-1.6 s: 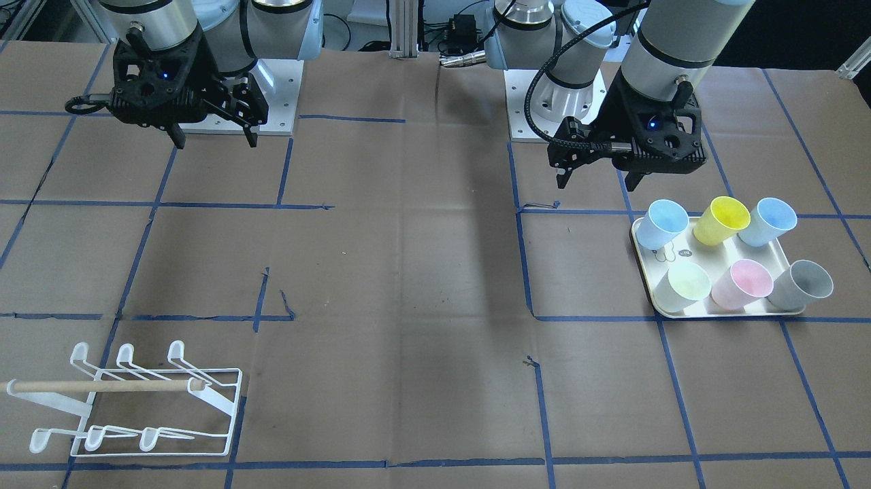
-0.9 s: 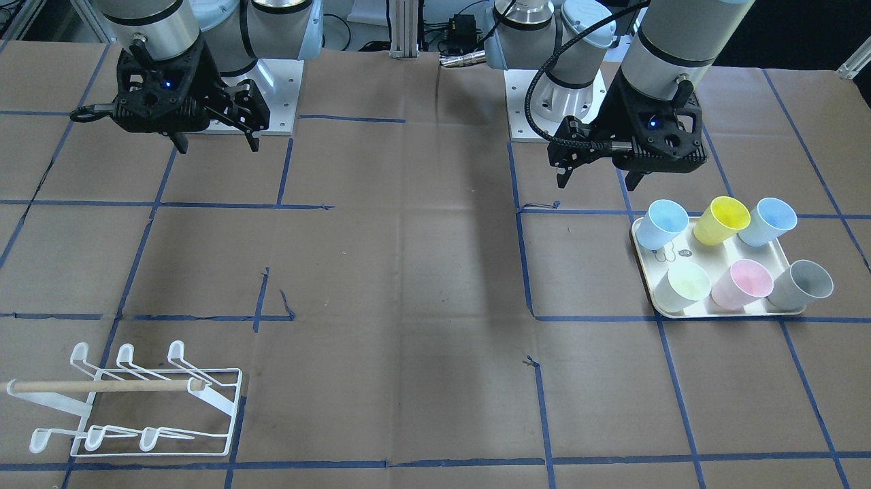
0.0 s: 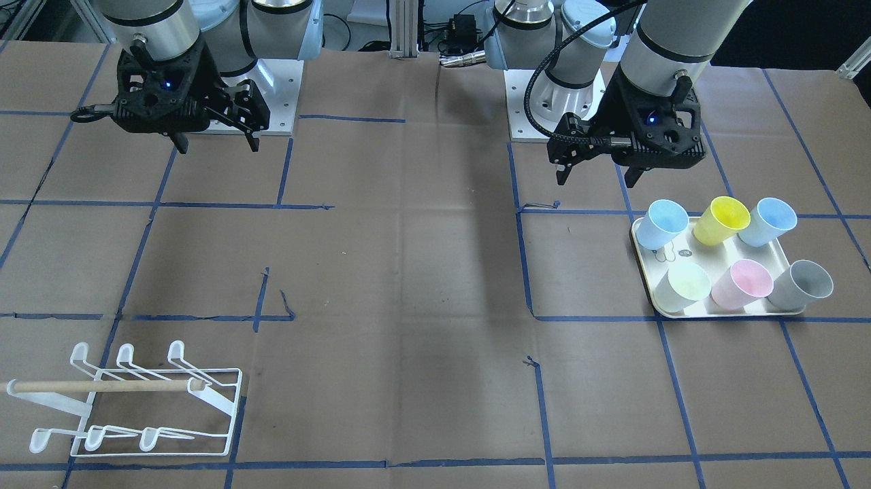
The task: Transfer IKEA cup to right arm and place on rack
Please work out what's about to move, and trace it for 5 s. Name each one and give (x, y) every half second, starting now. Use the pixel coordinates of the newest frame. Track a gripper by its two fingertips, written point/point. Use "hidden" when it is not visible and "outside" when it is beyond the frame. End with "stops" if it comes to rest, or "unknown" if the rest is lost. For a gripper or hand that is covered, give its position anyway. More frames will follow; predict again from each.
white cup: (682, 285) (682, 285) (682, 285) (682, 285) (682, 285) (682, 285) (682, 285) (687, 286) (693, 286) (713, 283) (759, 274)
robot's left gripper: (625, 184)/(563, 182) (647, 189)/(584, 185) (715, 198)/(656, 193) (736, 208)/(678, 205) (728, 243)/(674, 241) (709, 266)/(660, 265) (692, 281)/(646, 280) (682, 284)/(653, 284) (674, 285)/(673, 285) (695, 265)/(694, 265) (744, 259)/(742, 259)
robot's right gripper: (255, 148)/(190, 149) (254, 147)/(190, 149) (255, 148)/(191, 149) (254, 146)/(189, 148) (259, 150)/(195, 152) (301, 183)/(240, 197) (334, 193)/(280, 214) (351, 182)/(315, 209) (352, 182)/(327, 211) (349, 194)/(338, 223) (339, 189)/(334, 216)

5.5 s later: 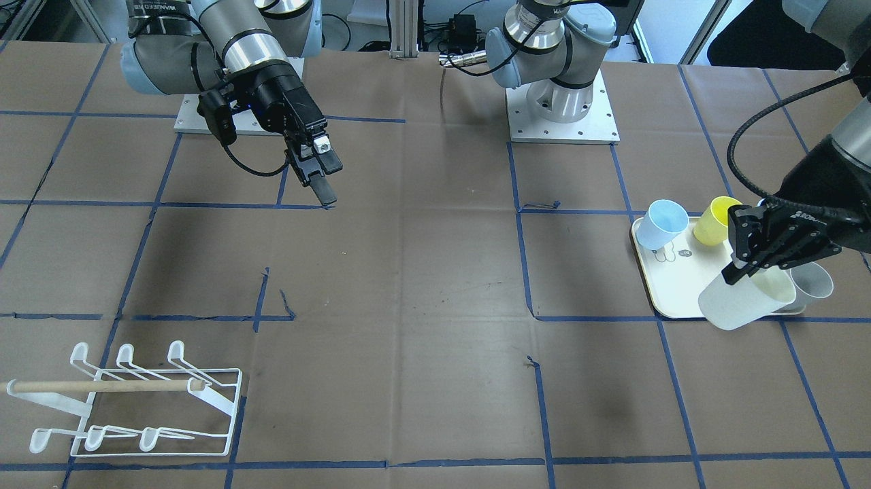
white cup: (746, 297) (674, 332) (572, 301) (471, 270) (452, 257) (433, 244) stops
robot's left gripper: (716, 292)/(714, 291) (609, 313)/(608, 312) (510, 275)/(509, 274) (467, 244)/(466, 243) (446, 230)/(445, 228) (427, 217)/(426, 216) stops
robot's right gripper: (335, 174)/(331, 203) (335, 177)/(331, 205) (333, 178)/(334, 204) (328, 180)/(336, 202) (328, 187)/(336, 207) (342, 198)/(349, 211) (360, 214)/(365, 221) (384, 234)/(385, 238) (404, 246)/(402, 249) (417, 263)/(413, 263) (424, 266)/(419, 266)

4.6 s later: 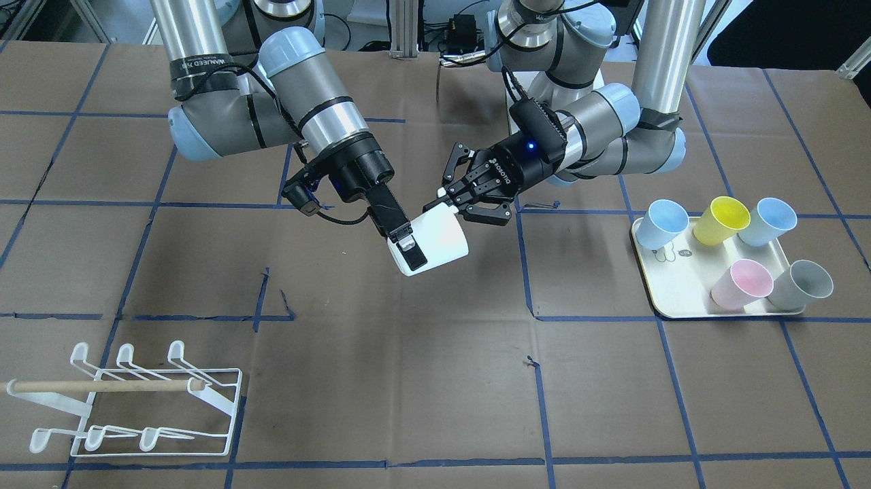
white cup: (429, 242) (429, 242) (429, 241) (430, 239) (431, 241) (424, 248) (384, 264) (344, 280) (291, 306) (234, 344) (181, 383)
robot's left gripper: (425, 216)/(424, 214) (425, 216)/(424, 214) (425, 217)/(423, 213) (431, 224)/(421, 210) (461, 248)/(428, 206) (520, 267)/(474, 217) (567, 291)/(517, 241) (629, 364)/(570, 324) (639, 358)/(574, 349) (644, 244)/(578, 245) (650, 191)/(585, 191)
robot's right gripper: (420, 266)/(416, 266) (425, 267)/(420, 266) (427, 270)/(423, 269) (429, 272)/(425, 271) (430, 271)/(426, 271) (426, 277)/(422, 275) (415, 282)/(412, 280) (351, 310)/(350, 309) (287, 341)/(271, 346) (227, 381)/(192, 389) (150, 428)/(100, 436)

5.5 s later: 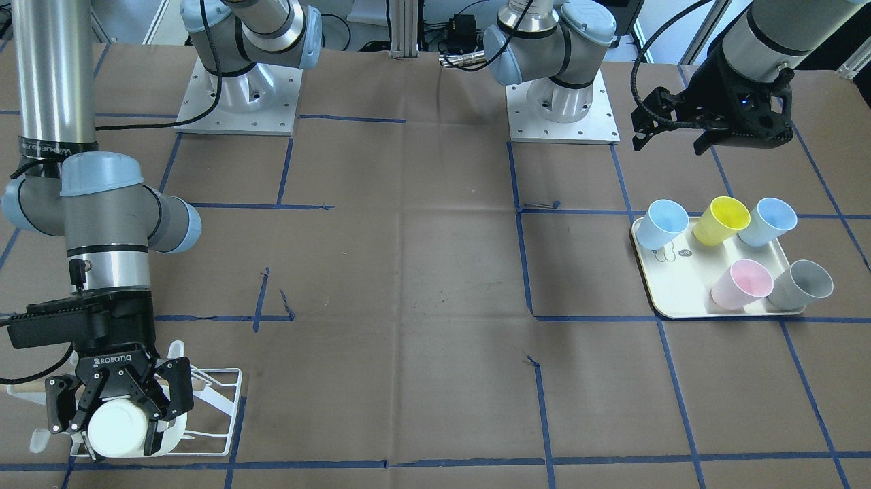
white cup: (122, 425) (115, 429) (121, 430) (130, 431) (145, 434) (160, 436) (167, 438) stops
light blue cup: (661, 224) (661, 224) (661, 224) (663, 225) (670, 226) (677, 228) (721, 225) (760, 243) (760, 297) (674, 301) (581, 301)
robot's left gripper: (691, 152)/(635, 148) (700, 167)/(649, 165) (694, 187)/(647, 185) (675, 214)/(631, 213) (668, 224)/(628, 223) (659, 226)/(646, 226) (691, 216)/(690, 216) (766, 225)/(764, 225) (746, 280)/(744, 280) (675, 307)/(674, 305) (570, 281)/(569, 280)
robot's right gripper: (151, 458)/(101, 466) (141, 463)/(94, 469) (150, 461)/(105, 466) (161, 452)/(88, 458) (147, 441)/(66, 450) (184, 385)/(91, 403) (229, 274)/(156, 296) (283, 206)/(227, 235) (302, 189)/(270, 224) (292, 185)/(288, 221) (290, 188)/(300, 217)

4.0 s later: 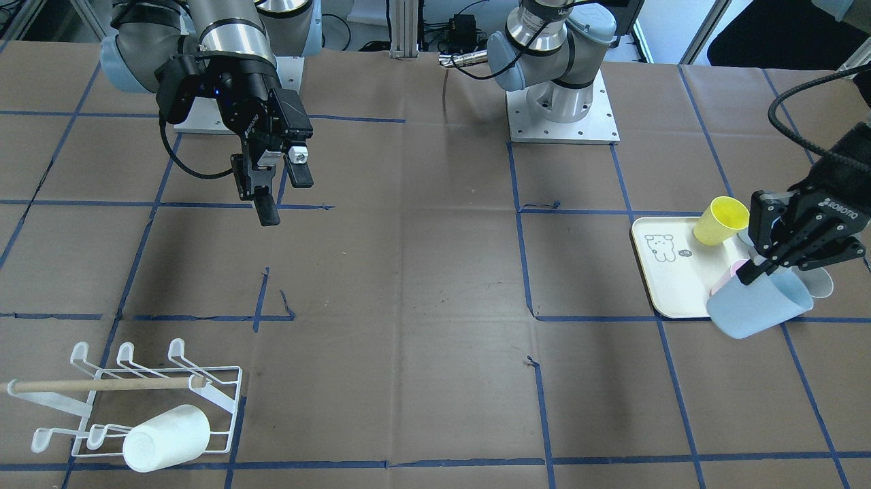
light blue cup: (759, 302) (666, 301) (573, 301) (498, 295) (465, 276) (433, 257) (421, 250) stops
robot's left gripper: (740, 284)/(739, 284) (667, 305)/(666, 304) (559, 279)/(558, 278) (486, 262)/(484, 260) (445, 238)/(444, 236) (421, 225)/(420, 223) stops
robot's right gripper: (302, 190)/(273, 224) (292, 185)/(290, 221) (290, 188)/(300, 217) (289, 191)/(298, 219) (314, 202)/(323, 225) (343, 220)/(354, 231) (358, 234)/(370, 237) (379, 251)/(389, 250) (392, 257)/(400, 255) (408, 261)/(413, 258) (416, 263)/(419, 260)

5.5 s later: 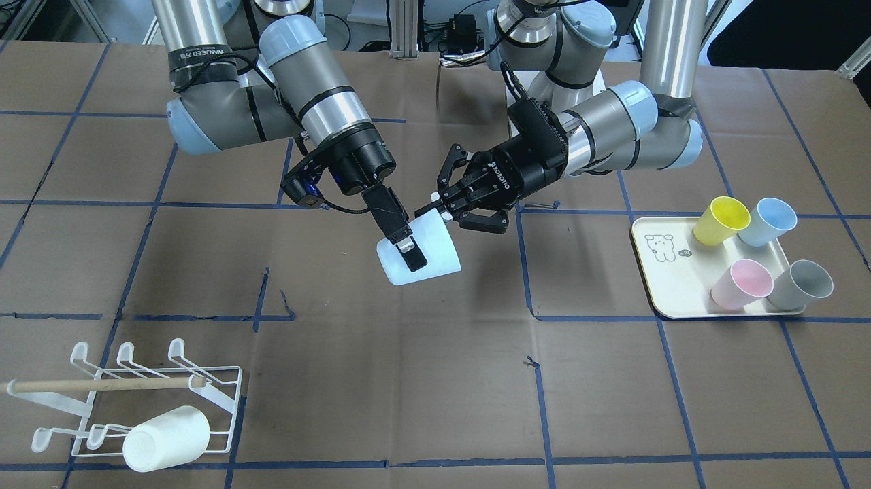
light blue cup: (421, 250) (414, 251) (362, 277) (309, 302) (252, 328) (156, 364) (95, 393) (58, 419) (20, 445) (20, 454) (43, 453)
robot's left gripper: (417, 222)/(416, 220) (429, 239)/(413, 214) (466, 257)/(429, 200) (529, 280)/(485, 223) (624, 350)/(563, 314) (646, 305)/(579, 294) (638, 235)/(575, 234) (625, 218)/(563, 220) (633, 202)/(569, 204) (627, 197)/(563, 197) (625, 200)/(562, 201)
robot's right gripper: (421, 267)/(423, 264) (421, 267)/(423, 264) (418, 269)/(421, 266) (369, 296)/(377, 293) (272, 339)/(271, 342) (163, 382)/(146, 385) (40, 427)/(0, 427) outside outside (7, 476)/outside (35, 462)/outside

